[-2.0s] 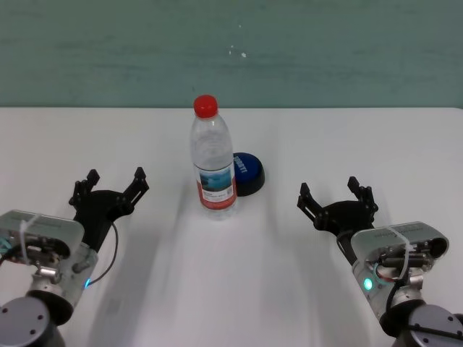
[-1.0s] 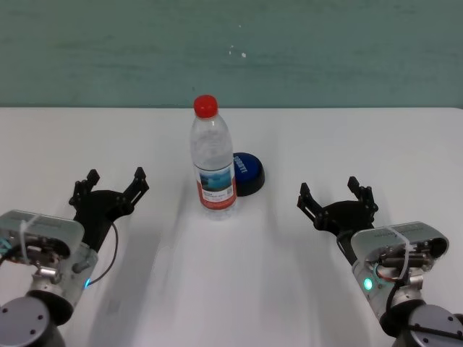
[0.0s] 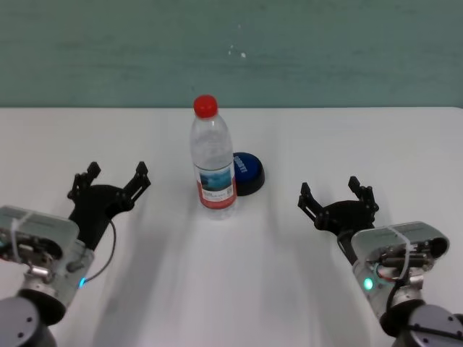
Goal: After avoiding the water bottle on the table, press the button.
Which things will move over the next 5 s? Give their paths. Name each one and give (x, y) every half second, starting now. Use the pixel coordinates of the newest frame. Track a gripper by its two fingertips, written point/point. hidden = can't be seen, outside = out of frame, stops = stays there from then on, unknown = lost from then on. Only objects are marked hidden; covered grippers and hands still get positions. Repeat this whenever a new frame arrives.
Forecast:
robot's left gripper: (92, 159)/(140, 167) (124, 170)/(172, 182) (141, 193)/(188, 210) (140, 200)/(184, 224) (136, 182)/(178, 208) (142, 158)/(181, 187) (146, 154)/(185, 183) (145, 154)/(184, 183) (135, 154)/(177, 184) (98, 165)/(146, 195) (47, 178)/(99, 207)

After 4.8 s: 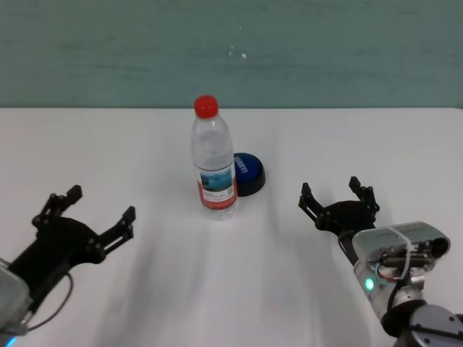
robot's left gripper: (67, 176)/(118, 204) (28, 174)/(80, 203) (38, 144)/(84, 173) (65, 118)/(106, 147) (92, 101)/(130, 130) (123, 96)/(158, 124) (145, 100)/(178, 127) (143, 105)/(177, 132) (131, 109)/(167, 135) (108, 121)/(149, 146) (100, 140)/(145, 163)

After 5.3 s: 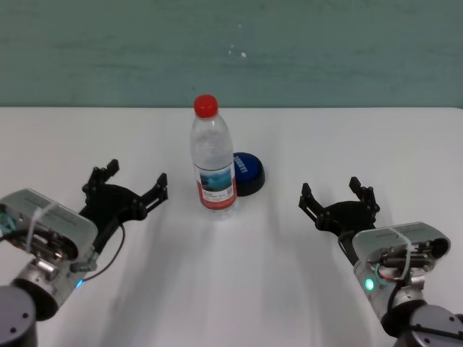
robot's left gripper: (110, 149)/(155, 171) (130, 158)/(176, 179) (132, 168)/(181, 186) (118, 180)/(170, 196) (109, 184)/(162, 201) stops
robot's right gripper: (304, 181)/(349, 176) (304, 181)/(349, 176) (304, 181)/(349, 176) (304, 181)/(349, 176) (304, 181)/(349, 176) (304, 181)/(349, 176) (304, 181)/(349, 176) (287, 203)/(331, 194) (274, 213)/(317, 197) (277, 187)/(322, 168) (277, 191)/(319, 166)

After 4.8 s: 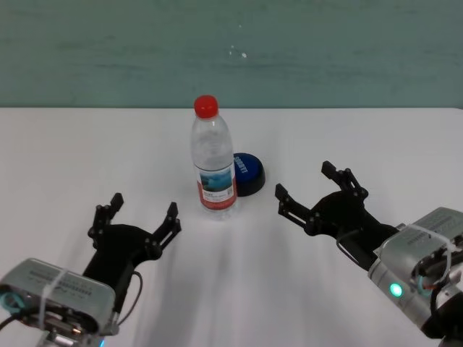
robot's right gripper: (275, 186)/(319, 164) (282, 201)/(322, 173) (294, 215)/(333, 190) (297, 216)/(337, 194) (305, 213)/(344, 191) (310, 212)/(349, 190) (309, 209)/(348, 187) (311, 195)/(350, 173) (315, 177)/(353, 156) (304, 170)/(341, 149) (292, 169)/(327, 148)

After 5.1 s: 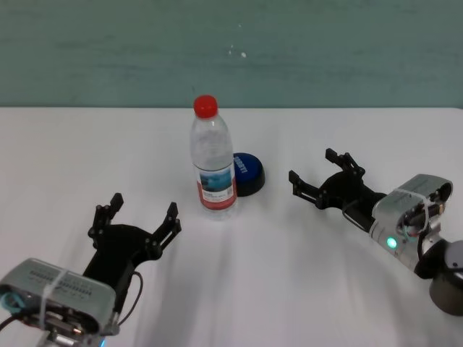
robot's right gripper: (290, 168)/(325, 148) (287, 166)/(322, 145) (283, 158)/(318, 137) (271, 141)/(306, 118) (260, 133)/(294, 112) (246, 134)/(278, 113) (234, 140)/(266, 120) (234, 145)/(265, 125) stops

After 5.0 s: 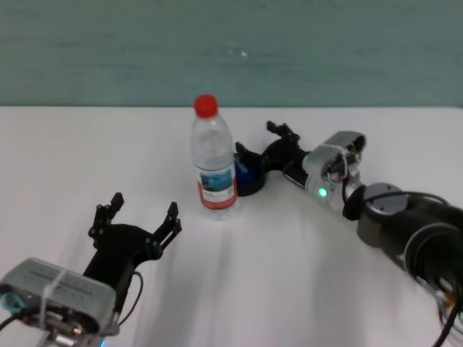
robot's right gripper: (234, 144)/(263, 125) (234, 144)/(264, 125) (234, 144)/(264, 125) (234, 144)/(264, 125) (234, 144)/(264, 125) (234, 144)/(264, 125) (234, 139)/(264, 120) (237, 132)/(267, 112) (237, 136)/(267, 116) (235, 146)/(264, 125) (233, 154)/(261, 134)

